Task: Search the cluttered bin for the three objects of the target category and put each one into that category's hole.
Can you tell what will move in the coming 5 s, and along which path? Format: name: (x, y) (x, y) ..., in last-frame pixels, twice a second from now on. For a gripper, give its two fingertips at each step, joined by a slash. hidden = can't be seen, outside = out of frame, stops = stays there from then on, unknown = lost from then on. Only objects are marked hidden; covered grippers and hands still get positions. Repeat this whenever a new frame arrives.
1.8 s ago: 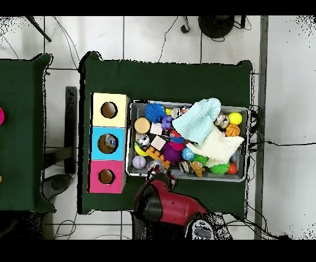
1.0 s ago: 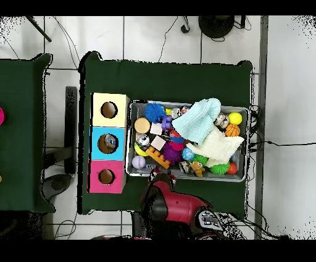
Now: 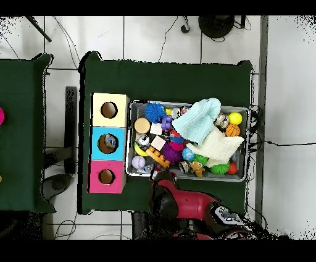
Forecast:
translucent blue-grey toy: (147, 169) (147, 169) (147, 168) (148, 168) (149, 167) (148, 167) (148, 165) (148, 163) stops
gripper: (159, 164)/(168, 167) (158, 163)/(166, 166) (153, 161)/(162, 163) (151, 160)/(160, 162) (154, 159)/(159, 160) (154, 157)/(155, 157) (147, 157)/(147, 157) (144, 162)/(144, 162) (142, 158)/(144, 159) (143, 157)/(152, 160) (141, 161)/(150, 163)

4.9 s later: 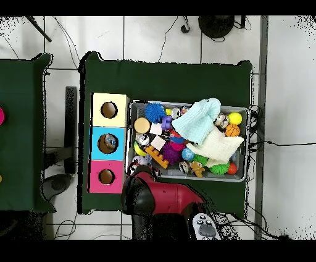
gripper: (141, 160)/(150, 163) (140, 163)/(150, 165) (142, 166)/(152, 168) (147, 169)/(157, 171) (150, 169)/(159, 170) (150, 169)/(159, 170) (150, 169)/(159, 170) (148, 169)/(157, 170) (145, 168)/(154, 169) (144, 164)/(153, 165) (146, 163)/(155, 163)

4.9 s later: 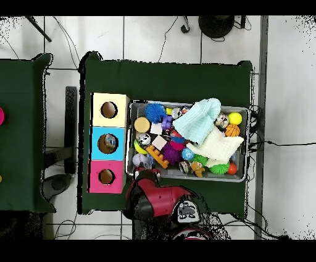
translucent blue-grey toy: (149, 161) (150, 161) (150, 161) (149, 161) (149, 159) (146, 154) (141, 150) (135, 148) (127, 150) (118, 153) (108, 154)
gripper: (145, 163)/(154, 163) (149, 161)/(158, 161) (152, 157)/(155, 157) (151, 156)/(154, 156) (150, 154)/(153, 154) (151, 148)/(154, 148) (145, 144)/(149, 144) (137, 142)/(141, 143) (128, 147)/(131, 148) (119, 147)/(123, 149) (110, 149)/(113, 150)

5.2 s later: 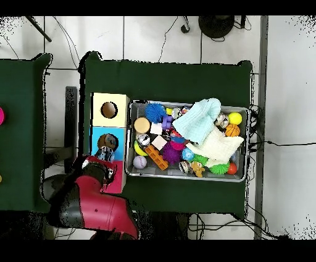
translucent blue-grey toy: (106, 154) (102, 154) (106, 150) (108, 146) (104, 144) (105, 141) (111, 137) (115, 134) (115, 133) (115, 125) (113, 124)
gripper: (107, 149)/(110, 151) (103, 149)/(107, 150) (107, 145)/(110, 147) (111, 140)/(114, 141) (100, 142)/(103, 143) (98, 139)/(102, 140) (115, 129)/(118, 131) (117, 128)/(120, 129) (118, 127)/(121, 129) (117, 118)/(121, 119) (115, 116)/(119, 117)

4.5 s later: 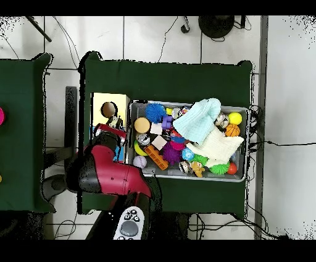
translucent blue-grey toy: (115, 125) (112, 123) (106, 123) (105, 123) (106, 123) (106, 123) (106, 123) (103, 125) (99, 135) (100, 140) (102, 140)
gripper: (117, 117)/(120, 118) (113, 116)/(117, 118) (108, 116)/(111, 118) (107, 116)/(111, 118) (108, 117)/(111, 118) (108, 117)/(111, 118) (108, 117)/(111, 118) (106, 119)/(109, 121) (100, 135)/(103, 137) (104, 135)/(107, 137) (103, 136)/(112, 140)

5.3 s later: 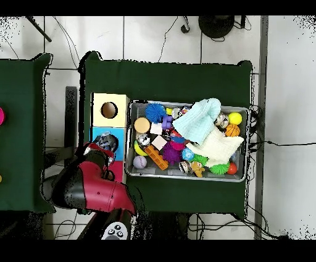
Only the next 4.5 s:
translucent blue-grey toy: (107, 141) (107, 141) (107, 141) (107, 142) (107, 145) (107, 153) (117, 154) (125, 147) (120, 138) (112, 128)
gripper: (103, 137)/(113, 141) (103, 137)/(113, 141) (105, 138)/(107, 139) (105, 138)/(108, 139) (103, 144)/(106, 145) (105, 152)/(107, 153) (115, 152)/(117, 153) (125, 146)/(126, 147) (119, 140)/(121, 141) (112, 133)/(113, 133)

